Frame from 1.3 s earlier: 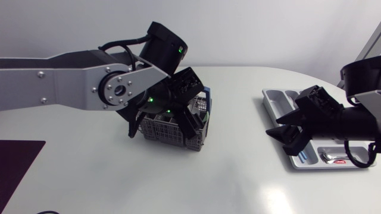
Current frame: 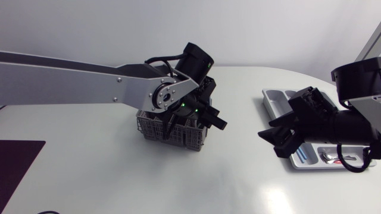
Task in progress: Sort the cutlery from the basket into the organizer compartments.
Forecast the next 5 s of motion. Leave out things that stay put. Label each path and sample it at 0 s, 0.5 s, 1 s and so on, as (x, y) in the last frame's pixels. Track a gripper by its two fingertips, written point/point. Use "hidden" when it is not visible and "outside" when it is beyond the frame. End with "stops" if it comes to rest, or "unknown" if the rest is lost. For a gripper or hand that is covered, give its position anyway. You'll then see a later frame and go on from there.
green plastic spoon: hidden hidden hidden hidden (199, 118) (211, 126) (223, 135) (229, 143) (230, 147) (230, 150) (232, 150)
robot's left gripper: (204, 116)/(212, 122) (204, 116)/(210, 119) (204, 116)/(209, 119) (204, 115)/(205, 116) (209, 105)/(209, 105) (218, 110)/(218, 110) (227, 131)/(227, 131) (234, 138)/(234, 138) (234, 141)/(234, 141) (234, 143)/(234, 143) (226, 110)/(233, 126)
robot's right gripper: (257, 136)/(269, 126) (252, 143)/(263, 132) (249, 144)/(259, 132) (248, 146)/(259, 134) (248, 146)/(259, 134) (248, 144)/(257, 131) (245, 147)/(251, 130) (232, 159)/(235, 142) (228, 158)/(229, 147) (227, 153)/(227, 151) (230, 153)/(230, 153)

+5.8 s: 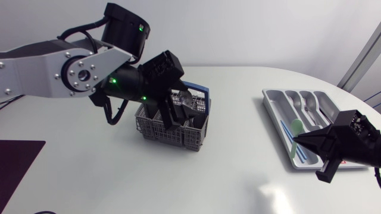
green plastic spoon: (295, 138) (313, 142) (331, 145) (349, 149) (342, 155) (337, 160) (337, 160) hidden hidden hidden hidden
robot's left gripper: (187, 93)/(198, 121) (185, 92)/(193, 122) (183, 93)/(190, 123) (182, 94)/(189, 123) (180, 98)/(187, 127) (179, 97)/(184, 127) (185, 100)/(185, 130) (190, 111)/(188, 128) (191, 105)/(188, 116) (190, 109)/(187, 118) (191, 108)/(188, 116)
robot's right gripper: (292, 140)/(292, 140) (327, 139)/(327, 139) (345, 143)/(345, 143) (347, 150)/(347, 150) (346, 152)/(348, 150) (346, 156)/(356, 148) (325, 150)/(341, 137) (300, 148)/(315, 133) (281, 151)/(295, 135) stops

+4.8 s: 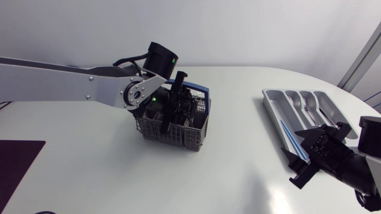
white plastic spoon: hidden hidden hidden hidden (194, 118) (201, 116) (216, 123) (230, 128) (239, 130) (239, 130) (236, 129)
robot's left gripper: (191, 108)/(188, 117) (192, 110)/(189, 118) (193, 110)/(189, 118) (191, 116)/(188, 123) (189, 106)/(185, 115) (188, 95)/(188, 95) (196, 106)/(196, 106) (212, 120)/(212, 120) (218, 122)/(218, 122) (216, 124)/(216, 124) (209, 116)/(220, 124)
robot's right gripper: (280, 150)/(295, 134) (280, 150)/(295, 134) (280, 151)/(294, 135) (281, 149)/(296, 133) (282, 151)/(297, 135) (277, 152)/(292, 135) (265, 148)/(281, 130) (246, 145)/(260, 126) (231, 136)/(241, 122) (229, 130)/(232, 125) (231, 129)/(232, 128)

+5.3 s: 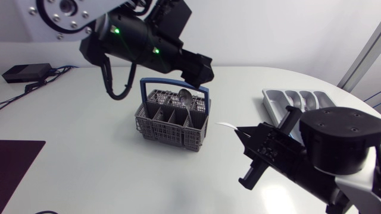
white plastic spoon: (235, 129) (267, 136) (297, 143) (315, 148) (333, 154) (340, 157) stops
robot's left gripper: (191, 73)/(214, 84) (172, 87)/(190, 106) (166, 88)/(182, 107) (161, 94)/(178, 110) (161, 92)/(178, 106) (163, 91)/(179, 105) (163, 91)/(180, 105) (167, 92)/(183, 106) (167, 98)/(184, 111) (168, 103)/(185, 114) (170, 95)/(188, 103)
robot's right gripper: (237, 131)/(237, 130) (275, 137)/(275, 136) (295, 145)/(295, 145) (313, 149)/(313, 149) (335, 156)/(335, 156) (340, 156)/(340, 156) (333, 158)/(335, 151) (329, 156)/(334, 143) (314, 165)/(320, 148) (306, 173)/(312, 156) (306, 173)/(312, 156)

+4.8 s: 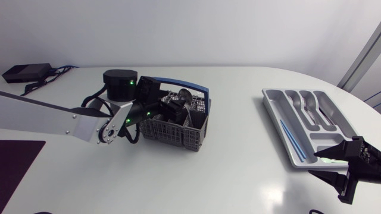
large metal spoon: (189, 113) (191, 113) (193, 113) (195, 113) (195, 113) (195, 113) (196, 114) (199, 114) stops
robot's left gripper: (168, 96)/(186, 106) (173, 96)/(187, 103) (186, 102)/(191, 105) (190, 101)/(193, 104) (184, 99)/(191, 103) (185, 93)/(192, 97) (192, 95)/(201, 102) (196, 98)/(204, 106) (188, 99)/(197, 108) (183, 102)/(192, 112) (178, 103)/(188, 116)
robot's right gripper: (306, 173)/(312, 156) (306, 173)/(312, 156) (306, 173)/(312, 156) (305, 174)/(311, 156) (304, 176)/(310, 158) (303, 176)/(309, 159) (303, 177)/(309, 159) (303, 176)/(309, 159) (298, 169)/(305, 151) (270, 137)/(278, 122) (240, 112)/(247, 101)

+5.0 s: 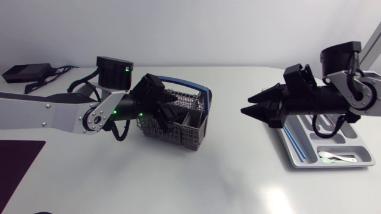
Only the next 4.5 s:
large metal spoon: (201, 113) (201, 113) (201, 113) (201, 112) (200, 109) (204, 98) (216, 76) (238, 61) (273, 65) (308, 87)
robot's left gripper: (178, 103)/(188, 116) (171, 112)/(182, 129) (171, 110)/(182, 128) (171, 111)/(183, 130) (171, 112)/(183, 132) (173, 112)/(185, 134) (174, 112)/(186, 135) stops
robot's right gripper: (240, 112)/(247, 101) (216, 101)/(224, 94) (208, 96)/(214, 91) (202, 97)/(205, 95) (204, 95)/(204, 95) (209, 81)/(209, 81) (223, 56)/(223, 56) (245, 43)/(245, 43) (279, 46)/(279, 46) (315, 74)/(315, 74)

